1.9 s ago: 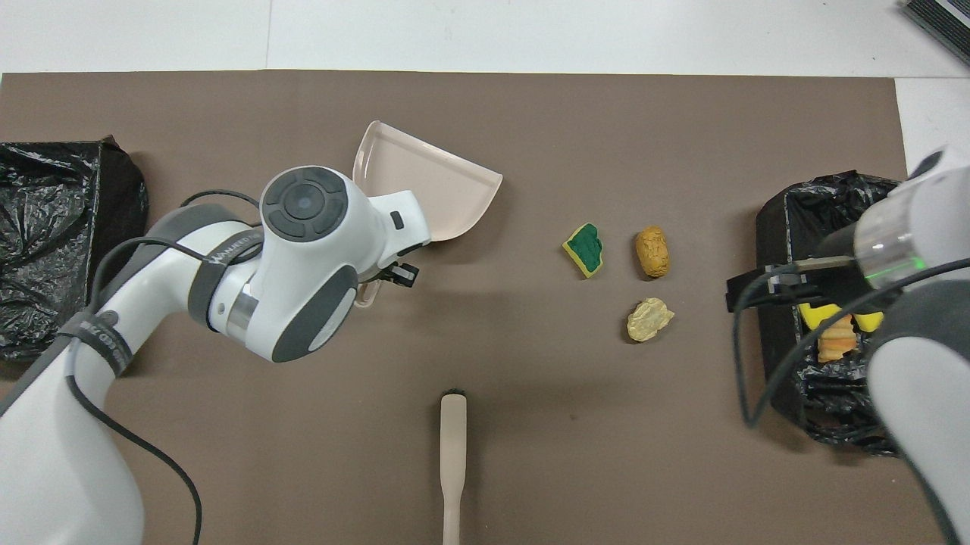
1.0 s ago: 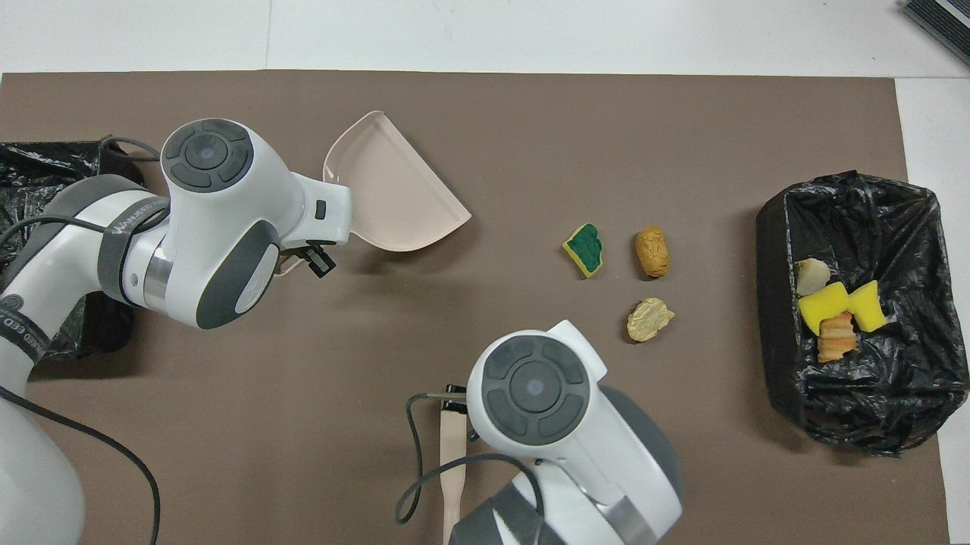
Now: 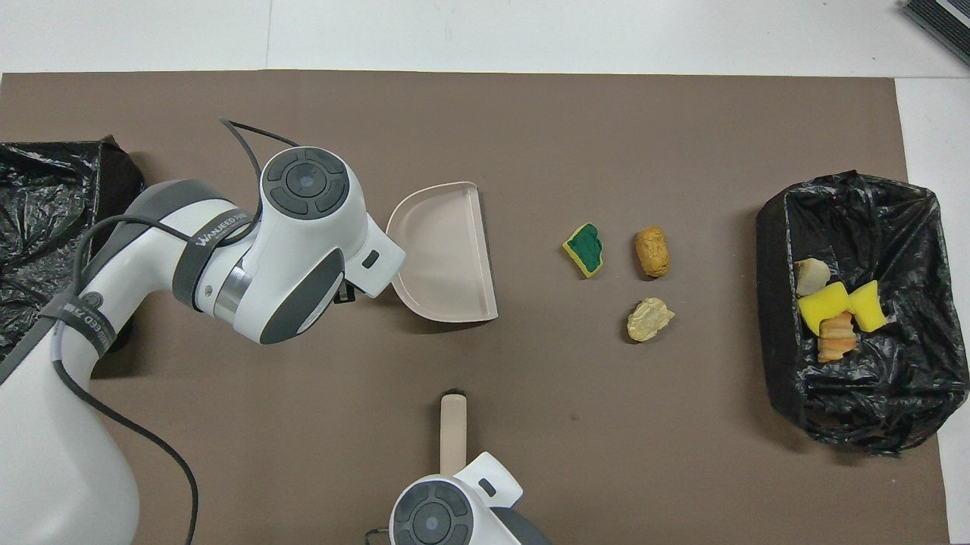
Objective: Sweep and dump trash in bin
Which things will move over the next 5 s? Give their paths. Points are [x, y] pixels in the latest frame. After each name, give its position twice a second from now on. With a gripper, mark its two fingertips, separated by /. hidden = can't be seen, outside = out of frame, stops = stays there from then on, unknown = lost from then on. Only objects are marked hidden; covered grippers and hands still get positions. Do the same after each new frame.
beige dustpan: [423, 257] [427, 260] [431, 260] [432, 260] [437, 259] [442, 258] [443, 257] [444, 264] [445, 276] [445, 297] [446, 322]
beige hand brush: [452, 471] [456, 471] [475, 447] [586, 364] [628, 338] [663, 316] [608, 313] [542, 321] [543, 322] [607, 340] [646, 380]
green and yellow sponge piece: [584, 250] [584, 250] [584, 250] [584, 250] [584, 250] [584, 250] [547, 246] [471, 248] [439, 259] [437, 279] [440, 302]
brown nugget: [652, 251] [652, 251] [652, 251] [652, 251] [648, 252] [643, 253] [586, 247] [515, 254] [481, 267] [474, 289] [476, 313]
pale bread piece: [649, 319] [649, 319] [649, 319] hidden hidden [638, 319] hidden hidden hidden hidden [587, 332]
robot's left gripper: [344, 274]/[342, 255] [348, 279]/[346, 260] [351, 280]/[348, 262] [353, 279]/[350, 261] [358, 280]/[355, 262] [366, 283]/[362, 264] [366, 283]/[362, 264] [368, 289]/[364, 271] [369, 304]/[365, 286] [362, 317]/[360, 298] [366, 340]/[364, 321]
robot's right gripper: [488, 530]/[436, 529] outside [461, 521]/[444, 521] [585, 433]/[568, 432] [727, 367]/[709, 367] [697, 366]/[680, 367] [608, 362]/[592, 361] [548, 375]/[532, 374] [517, 377]/[502, 375] [632, 391]/[616, 389] [673, 441]/[656, 440]

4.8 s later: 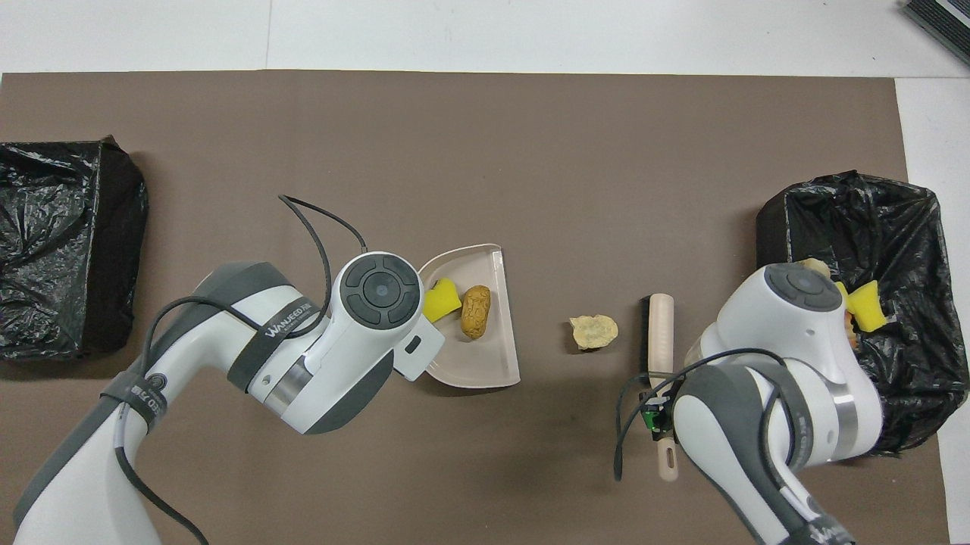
beige dustpan: [446, 319] [447, 327] [447, 327] [442, 324] [430, 319] [362, 285] [216, 252] [63, 244] [7, 236] [5, 241] [5, 250]
beige hand brush: [661, 380] [612, 381] [537, 390] [510, 393] [565, 367] [538, 393] [485, 440] [444, 466] [433, 471] stops
green and yellow sponge piece: [440, 300] [441, 307] [441, 307] [436, 303] [424, 298] [353, 265] [212, 231] [55, 218] hidden hidden hidden
brown nugget: [476, 310] [476, 318] [474, 318] [466, 316] [456, 313] [387, 279] [248, 247] [77, 245] hidden hidden [22, 261]
pale bread piece: [593, 332] [575, 333] [493, 355] [460, 359] [447, 356] [379, 328] [240, 301] [74, 299] hidden hidden [5, 303]
robot's left gripper: [365, 337]/[363, 318] [365, 345]/[364, 326] [365, 345]/[363, 327] [365, 340]/[364, 321] [354, 330]/[353, 311] [283, 300]/[282, 281] [111, 268]/[110, 246] outside outside outside outside
robot's right gripper: [670, 433]/[654, 431] [627, 437]/[612, 436] [548, 445]/[534, 447] [519, 452]/[505, 453] [580, 424]/[565, 424] [557, 453]/[539, 455] [505, 509]/[487, 510] outside outside [458, 523]/[412, 527] [539, 399]/[472, 394]

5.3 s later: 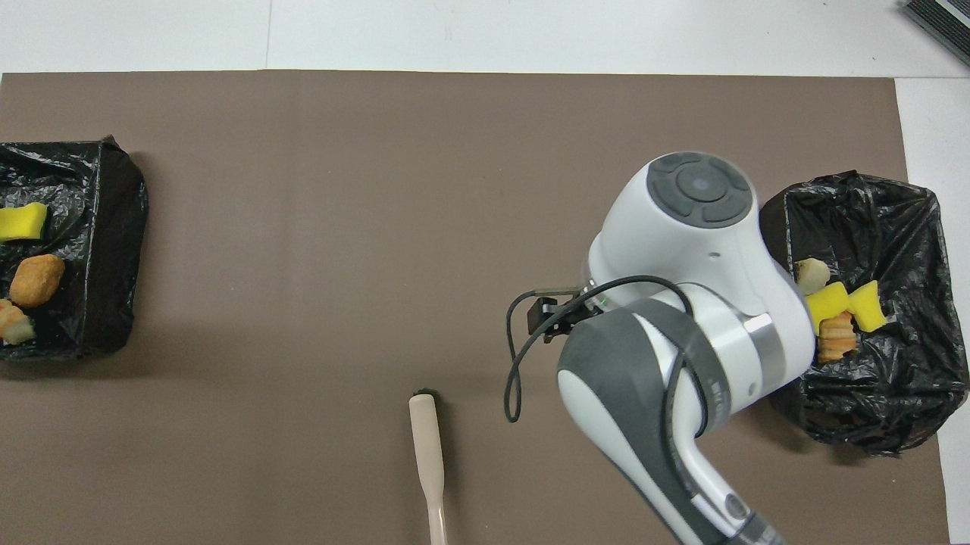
beige dustpan: hidden hidden [69, 223] [216, 210] [350, 212] [428, 218] [447, 243] [444, 251] stops
robot's left gripper: outside outside outside [115, 244]/[110, 222] [305, 287]/[288, 276] [417, 293]/[398, 290] [445, 316]/[427, 314] [435, 316]/[389, 315] [268, 284]/[201, 278] [147, 267]/[69, 253] [97, 263]/[9, 247]
robot's right gripper: [613, 334]/[546, 335] [768, 258]/[702, 260] [900, 210]/[825, 216] outside/[896, 243] [942, 260]/[859, 263] [923, 274]/[842, 280] [920, 277]/[839, 283] [896, 278]/[818, 285] [903, 278]/[824, 284] [940, 271]/[858, 276] [948, 263]/[867, 267]

